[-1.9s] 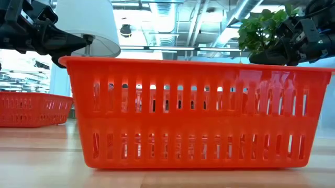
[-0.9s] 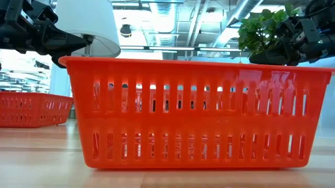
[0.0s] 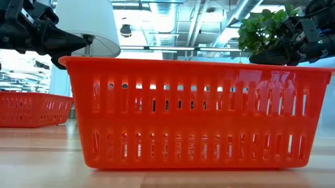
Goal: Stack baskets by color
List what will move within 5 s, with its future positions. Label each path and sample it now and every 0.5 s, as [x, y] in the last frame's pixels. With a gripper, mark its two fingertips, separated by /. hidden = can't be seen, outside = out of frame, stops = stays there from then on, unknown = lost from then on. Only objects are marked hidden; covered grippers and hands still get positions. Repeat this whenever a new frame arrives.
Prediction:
clear plastic basket: [308, 107] [308, 107] [308, 107] [308, 107] [304, 94] [298, 78] [293, 63] [246, 63] [199, 63] [171, 64] hidden
robot's left gripper: [86, 45]/[85, 43] [89, 40]/[89, 38] [90, 11]/[90, 11] [105, 15]/[105, 12] [113, 20]/[113, 12] [114, 18]/[113, 8] [115, 9]/[114, 5] [110, 17]/[110, 17] [111, 24]/[111, 24] [113, 30]/[113, 30] [117, 38]/[117, 38]
robot's right gripper: [249, 59]/[249, 60] [249, 56]/[248, 58] [241, 39]/[240, 41] [285, 53]/[288, 55] [332, 74]/outside [330, 102]/outside [307, 58]/[307, 58] [222, 22]/[222, 22] [182, 44]/[182, 44] [177, 64]/[177, 64] [179, 69]/[179, 69]

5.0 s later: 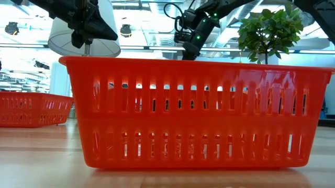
robot's left gripper: [117, 38]/[117, 38] [116, 34]/[116, 34] [116, 33]/[116, 33] [114, 37]/[117, 32] [113, 38]/[117, 31] stops
robot's right gripper: [179, 69]/[179, 69] [181, 70]/[182, 71] [192, 53]/[193, 57] [192, 55]/[194, 59] [184, 64]/[187, 67] [183, 79]/[186, 77] [186, 80]/[186, 80] [188, 74]/[188, 74] [190, 78]/[190, 78] [190, 83]/[191, 84] [192, 75]/[193, 77]

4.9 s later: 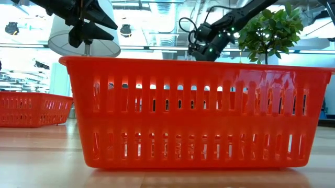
robot's left gripper: [114, 38]/[117, 29] [112, 42]/[115, 33] [112, 42]/[115, 34] [112, 42]/[114, 34] [111, 43]/[114, 36] [111, 43]/[114, 36] [105, 46]/[103, 38] [43, 49]/[24, 31] outside outside outside
robot's right gripper: [188, 79]/[190, 80] [214, 83]/[214, 83] [201, 98]/[201, 98] [197, 87]/[197, 87] [188, 91]/[188, 91] [188, 90]/[188, 90] [192, 44]/[192, 45] [221, 33]/[222, 34] [269, 37]/[267, 41] [283, 40]/[280, 47] [266, 45]/[266, 51]

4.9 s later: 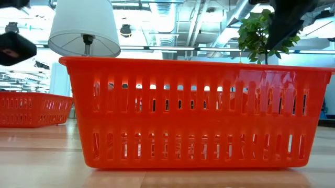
clear plastic basket: hidden hidden hidden hidden [141, 14] [145, 27] [147, 31] [152, 33] [165, 36] [175, 42] [174, 50]
robot's left gripper: outside outside outside outside [136, 16]/[136, 16] [137, 27]/[137, 27] [135, 28]/[135, 28] [138, 27]/[138, 27] [143, 31]/[152, 28] outside outside
robot's right gripper: [268, 44]/[267, 51] [262, 42]/[262, 49] [262, 38]/[262, 45] [250, 26]/[251, 34] [215, 6]/[219, 15] outside/[174, 1] [169, 13]/[178, 19] [168, 23]/[174, 26] [178, 30]/[178, 30] [189, 40]/[189, 40] [172, 50]/[172, 50]

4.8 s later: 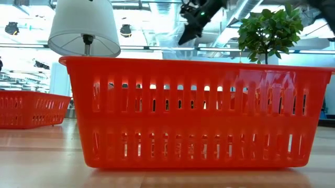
clear plastic basket: [175, 48] [173, 54] [171, 60] [169, 65] [169, 65] [171, 68] [172, 72] hidden hidden hidden hidden
robot's left gripper: outside [122, 5]/outside [124, 15]/[129, 0] [125, 12]/outside [125, 12]/outside [125, 12]/outside [125, 12]/outside [122, 19]/[127, 7] [107, 47]/[103, 35] [98, 61]/[91, 52] [92, 72]/[87, 61]
robot's right gripper: [178, 43]/[178, 43] [173, 58]/[173, 58] [173, 62]/[173, 62] [173, 62]/[173, 62] [172, 62]/[172, 62] [175, 63]/[175, 63] [175, 63]/[175, 63] [193, 43]/[194, 49] [222, 38]/[223, 45] [252, 77]/[252, 79] [250, 105]/[249, 104]

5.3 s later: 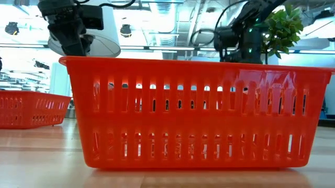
red slotted basket: [25, 110] [25, 110] [25, 110] [32, 102] [96, 56] [147, 31] [157, 31] [161, 28] [192, 41] [234, 73] [243, 99]
robot's left gripper: [88, 72]/[83, 63] [65, 81]/[47, 77] [59, 102]/[44, 103] [45, 111]/[43, 111] [113, 42]/[114, 42] [139, 23]/[139, 23] [145, 26]/[145, 26] [147, 23]/[147, 23] [153, 21]/[161, 10] [147, 4]/outside [148, 9]/outside
robot's right gripper: [248, 98]/[248, 99] [242, 72]/[244, 76] [240, 58]/[241, 65] [244, 56]/[245, 63] [215, 29]/[226, 41] [181, 14]/[192, 25] [168, 10]/[182, 14] [172, 25]/[173, 25] [193, 36]/[194, 36] [250, 65]/[251, 66] [254, 81]/[254, 81]

